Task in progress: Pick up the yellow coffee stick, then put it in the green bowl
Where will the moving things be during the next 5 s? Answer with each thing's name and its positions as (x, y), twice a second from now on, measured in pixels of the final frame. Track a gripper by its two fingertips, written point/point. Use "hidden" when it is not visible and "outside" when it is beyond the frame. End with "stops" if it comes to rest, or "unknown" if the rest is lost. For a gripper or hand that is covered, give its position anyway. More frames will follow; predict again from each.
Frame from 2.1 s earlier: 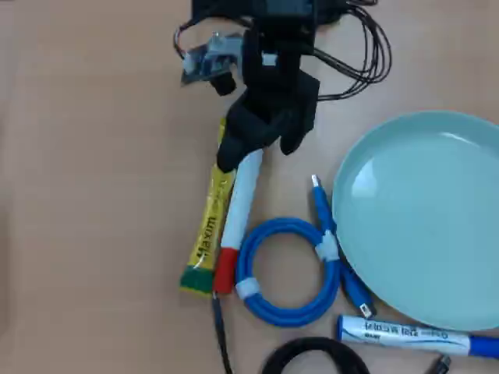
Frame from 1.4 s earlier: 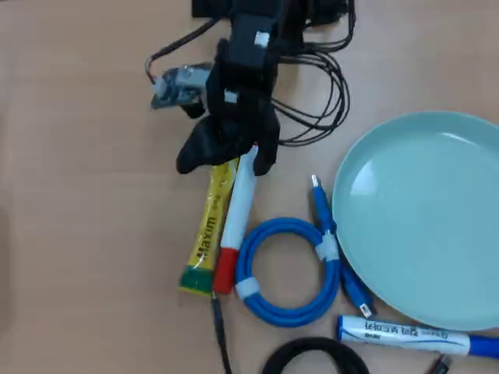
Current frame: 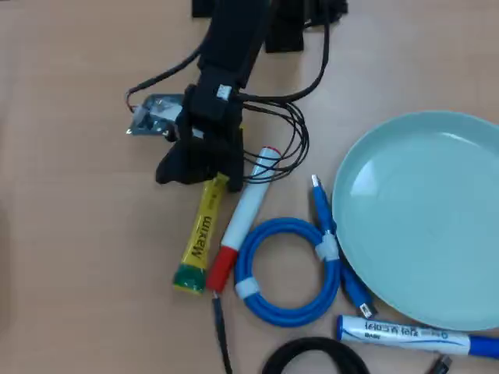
yellow coffee stick: (211, 207) (211, 207) (215, 204) (214, 196) (224, 175) (228, 159) (221, 157) stops
gripper: (163, 186)/(223, 186) (204, 195)/(218, 196) (208, 195)/(211, 196) (207, 189)/(211, 189) (215, 177)/(219, 177) (244, 154)/(244, 154) (254, 150)/(254, 150) (225, 140)/(225, 140) (222, 143)/(224, 144) (185, 130)/(222, 145) (196, 131)/(231, 145)

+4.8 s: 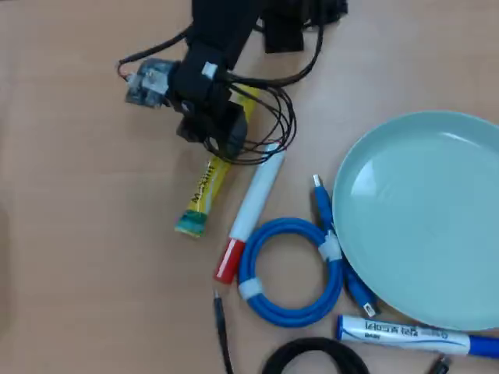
yellow coffee stick: (221, 159) (225, 158) (233, 157) (234, 146) (246, 133) (305, 125) (380, 117) (432, 133) (473, 153) (472, 183) (470, 201)
gripper: (192, 130)/(227, 144) (202, 132)/(237, 145) (218, 140)/(243, 146) (243, 145)/(244, 145) (235, 128)/(236, 128) (273, 135)/(275, 135) (367, 123)/(368, 122) (436, 116)/(436, 115) (486, 164)/(486, 162) (486, 207)/(486, 206) (467, 218)/(467, 218)

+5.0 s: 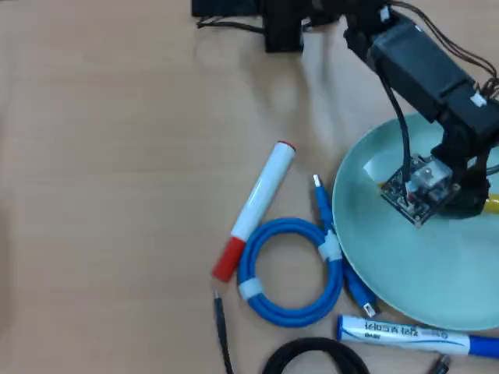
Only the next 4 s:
yellow coffee stick: (470, 201) (450, 214) (438, 222) stops
gripper: (467, 218)/(467, 218) (459, 218)/(458, 212) (450, 243)/(446, 189) (442, 231)/(437, 176) (437, 183)/(412, 128) (329, 140)/(313, 99) (290, 131)/(285, 96) (277, 129)/(275, 114) (277, 129)/(276, 112)

